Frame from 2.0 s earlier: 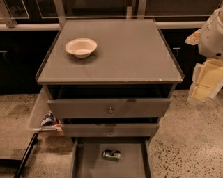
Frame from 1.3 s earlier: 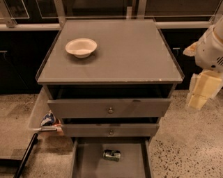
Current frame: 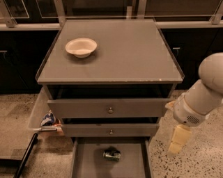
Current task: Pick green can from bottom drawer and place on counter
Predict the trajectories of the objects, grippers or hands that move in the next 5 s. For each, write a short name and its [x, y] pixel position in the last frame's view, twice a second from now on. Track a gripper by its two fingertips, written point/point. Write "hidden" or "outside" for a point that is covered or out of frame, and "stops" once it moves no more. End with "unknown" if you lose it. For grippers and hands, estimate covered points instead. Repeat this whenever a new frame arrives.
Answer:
robot gripper with yellow fingers: [166, 106]/[171, 154] [154, 118]/[157, 164] [147, 127]/[149, 173] [147, 126]/[149, 172] [139, 131]/[140, 174] [129, 138]/[130, 176] [122, 145]/[124, 177] [122, 143]/[124, 177] [123, 141]/[124, 175] [121, 141]/[123, 173] [120, 141]/[122, 172]

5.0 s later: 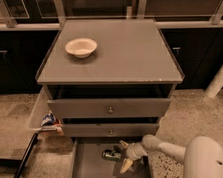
green can: [111, 155] [111, 155] [111, 155] [111, 155] [111, 155] [111, 155] [111, 154] [112, 154] [116, 155] [119, 157] [124, 155]
robot gripper with yellow fingers: [120, 141]/[122, 172] [118, 141]/[119, 171] [116, 140]/[117, 171] [114, 141]/[114, 170] [111, 141]/[111, 170] [109, 145]/[109, 166] [108, 147]/[108, 163] [109, 148]/[109, 160] [113, 149]/[112, 162] [116, 150]/[116, 164] [121, 148]/[120, 162]

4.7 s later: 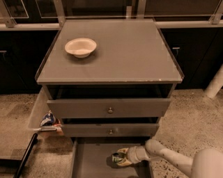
green can: [120, 157] [126, 153] [129, 148] [130, 145] [130, 143] [129, 138] [126, 130] [125, 119] [125, 116] [123, 113] [117, 98]
robot gripper with yellow fingers: [117, 151]/[117, 164] [123, 147]/[122, 161] [125, 142]/[125, 156] [127, 138]/[128, 152] [127, 136]/[128, 151] [126, 131]/[127, 147] [122, 122]/[123, 139] [120, 111]/[122, 129] [121, 107]/[123, 126] [118, 104]/[121, 123] [111, 89]/[115, 108]

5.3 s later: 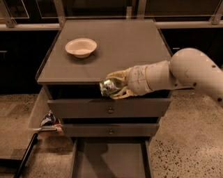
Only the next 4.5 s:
green can: [113, 87] [113, 68] [114, 52] [118, 50] [121, 50] [123, 51] [126, 52] stops
robot gripper with yellow fingers: [107, 76]/[111, 97] [107, 57]/[112, 79] [109, 42]/[113, 64] [114, 40]/[116, 61] [117, 41]/[117, 60] [121, 42]/[119, 60] [124, 43]/[120, 61] stops

